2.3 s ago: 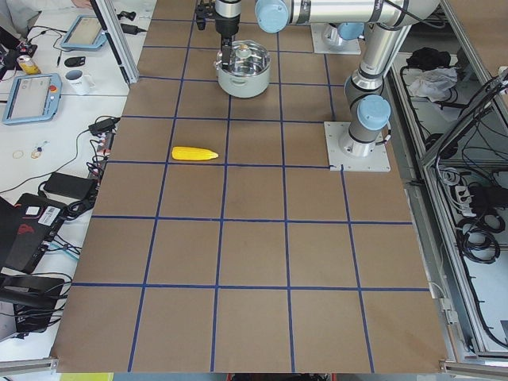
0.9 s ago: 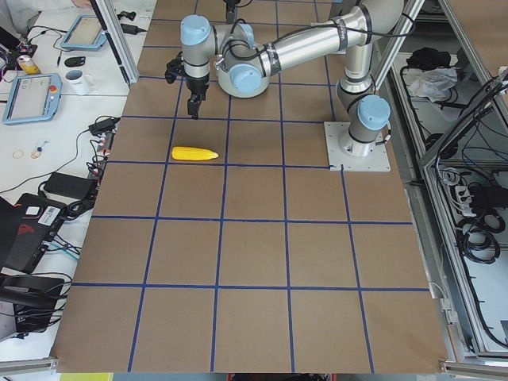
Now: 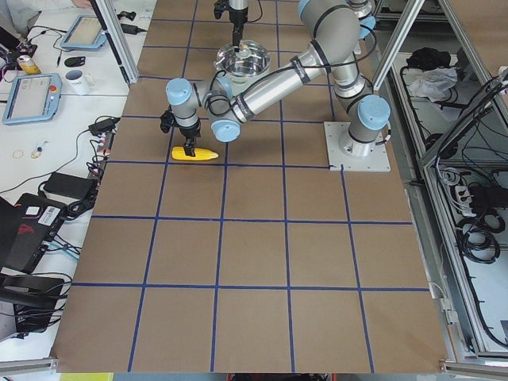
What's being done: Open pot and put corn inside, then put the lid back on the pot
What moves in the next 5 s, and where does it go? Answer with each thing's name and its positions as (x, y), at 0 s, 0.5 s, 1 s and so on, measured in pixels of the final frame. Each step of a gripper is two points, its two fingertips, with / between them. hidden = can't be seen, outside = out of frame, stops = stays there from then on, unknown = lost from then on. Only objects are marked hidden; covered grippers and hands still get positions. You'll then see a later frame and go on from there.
yellow corn cob: (194, 154) (194, 154) (194, 154) (195, 150) (198, 136) (208, 102) (217, 68) (230, 49) (240, 49) (244, 56) (243, 63)
robot's left gripper: (194, 155)/(198, 137) (196, 159)/(199, 141) (196, 163)/(199, 145) (196, 159)/(198, 151) (201, 146)/(202, 137) (207, 111)/(208, 105) (218, 71)/(219, 66) (233, 53)/(233, 48) (241, 54)/(242, 50) (247, 61)/(247, 56) (245, 63)/(246, 58)
robot's right gripper: (237, 51)/(240, 39) (239, 54)/(242, 41) (239, 55)/(242, 42) (240, 55)/(242, 48) (239, 50)/(240, 43) (228, 16)/(229, 10) outside outside stops

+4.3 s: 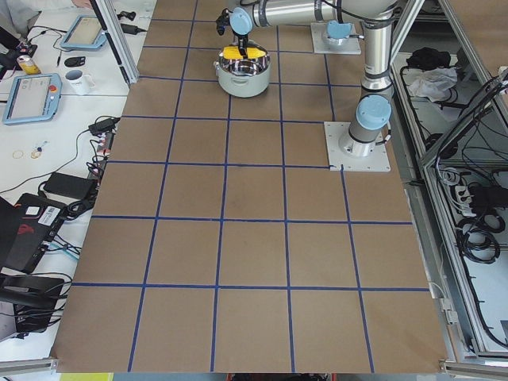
yellow corn cob: (244, 53) (243, 60) (243, 66) stops
robot's left gripper: (245, 59)/(246, 54) (246, 63)/(246, 58) (244, 63)/(246, 52) (242, 57)/(243, 43) (220, 69)/(220, 53) (211, 84)/(212, 69) (219, 68)/(219, 52) (224, 66)/(224, 50) stops
robot's right gripper: outside outside outside outside outside (232, 24)/(233, 17) (240, 46)/(241, 40) (239, 51)/(240, 45) stops

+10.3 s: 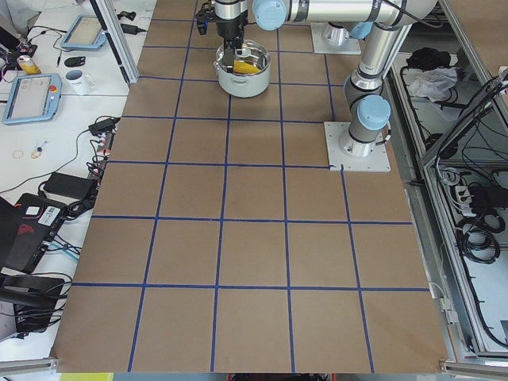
robot's right gripper: (240, 54)/(241, 45) (241, 53)/(242, 47) (242, 53)/(244, 46) (242, 54)/(244, 45) (242, 54)/(243, 44) (242, 53)/(243, 46) (242, 52)/(243, 45) (241, 52)/(242, 43) (232, 32)/(234, 20) outside outside

